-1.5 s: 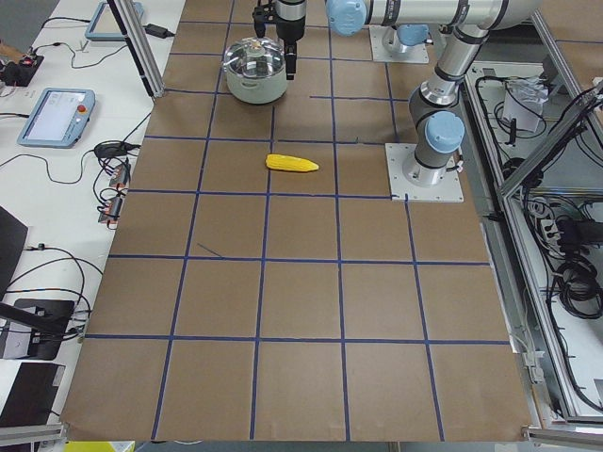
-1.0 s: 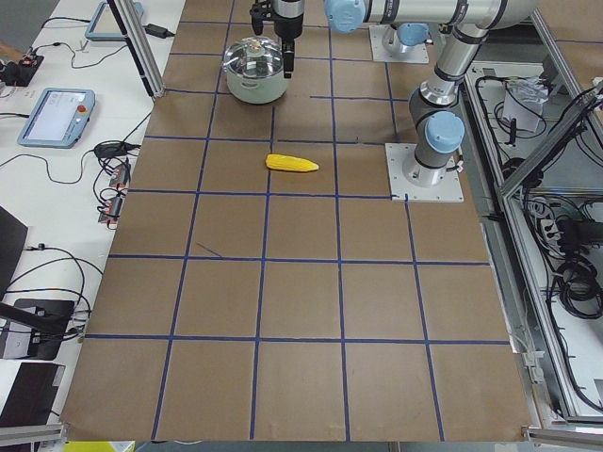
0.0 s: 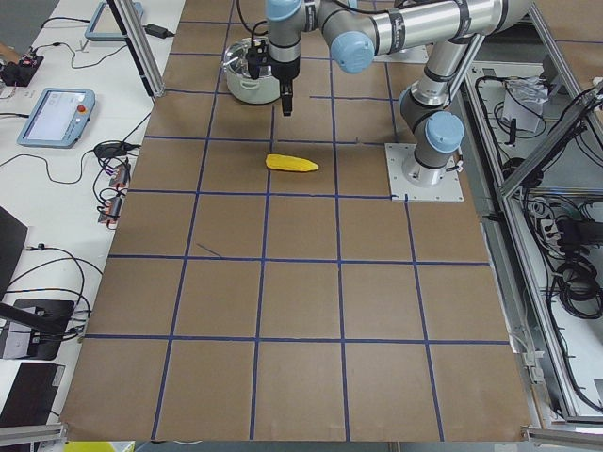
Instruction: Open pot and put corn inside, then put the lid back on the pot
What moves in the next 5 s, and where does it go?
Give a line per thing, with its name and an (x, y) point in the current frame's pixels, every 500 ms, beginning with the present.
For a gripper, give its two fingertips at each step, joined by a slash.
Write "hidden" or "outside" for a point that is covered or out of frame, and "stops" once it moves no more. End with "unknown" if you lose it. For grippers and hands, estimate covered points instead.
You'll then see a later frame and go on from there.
yellow corn cob: (291, 164) (291, 164) (291, 164) (291, 164) (291, 163) (290, 163) (291, 146) (292, 124) (296, 107) (302, 92) (307, 79)
robot's left gripper: (288, 116)/(286, 93) (286, 148)/(285, 125) (282, 155)/(282, 134) (282, 166)/(282, 146) (282, 171)/(284, 152) (279, 168)/(280, 156) (277, 160)/(277, 155) (276, 134)/(276, 129) (286, 104)/(286, 99) (291, 84)/(292, 79) (293, 83)/(293, 78)
robot's right gripper: outside (275, 8)/outside (265, 25)/(269, 12) (266, 29)/(263, 16) (269, 28)/(265, 15) (265, 24)/(263, 9) (262, 29)/(264, 16) (258, 35)/(262, 21) (255, 48)/(259, 35) (256, 51)/(259, 38) (256, 56)/(258, 45)

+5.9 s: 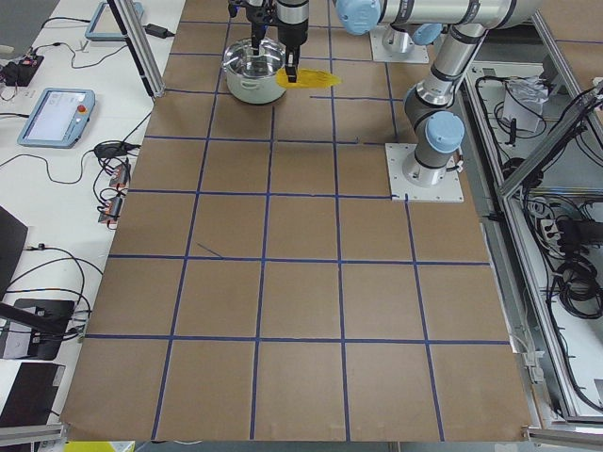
yellow corn cob: (307, 79) (305, 70) (303, 61) (291, 52) (270, 42) (252, 35) (254, 51) (255, 63) (255, 71) stops
glass pot lid: (254, 57) (254, 35) (253, 12) hidden hidden hidden hidden hidden hidden hidden hidden
robot's left gripper: (293, 83)/(294, 78) (294, 80)/(293, 75) (293, 70)/(292, 65) (273, 54)/(271, 50) (254, 44)/(252, 41) (241, 42)/(239, 38) (243, 43)/(237, 34) (245, 43)/(237, 27) (235, 47)/(238, 30) (271, 62)/(273, 43) (292, 73)/(293, 52)
robot's right gripper: (256, 55)/(257, 48) (256, 42)/(258, 34) (256, 13)/(257, 5) outside outside outside outside outside outside outside (280, 9)/(280, 1)

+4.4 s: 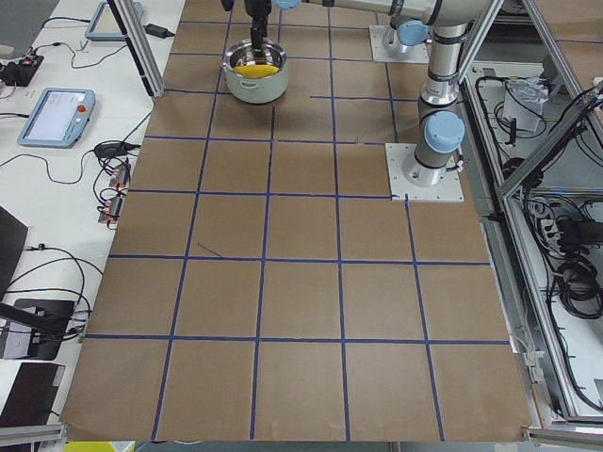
glass pot lid: hidden hidden (265, 26) (263, 36) (261, 45) (260, 52) (259, 54) stops
robot's left gripper: (260, 58)/(264, 39) (291, 71)/(292, 51) (295, 77)/(295, 56) stops
robot's right gripper: outside (283, 2)/outside (269, 25)/(270, 18) (261, 40)/(262, 32) (261, 47)/(263, 39) (262, 53)/(263, 45) (262, 56)/(263, 48) (257, 52)/(258, 44) stops

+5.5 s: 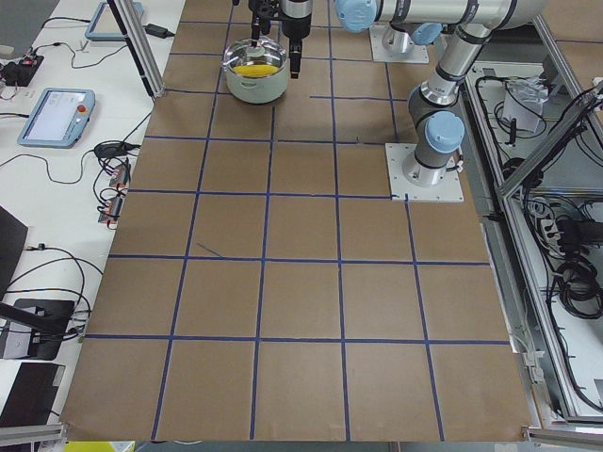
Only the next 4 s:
robot's right gripper: (253, 47)/(255, 35) (260, 25)/(260, 11) (276, 7)/outside outside outside stops

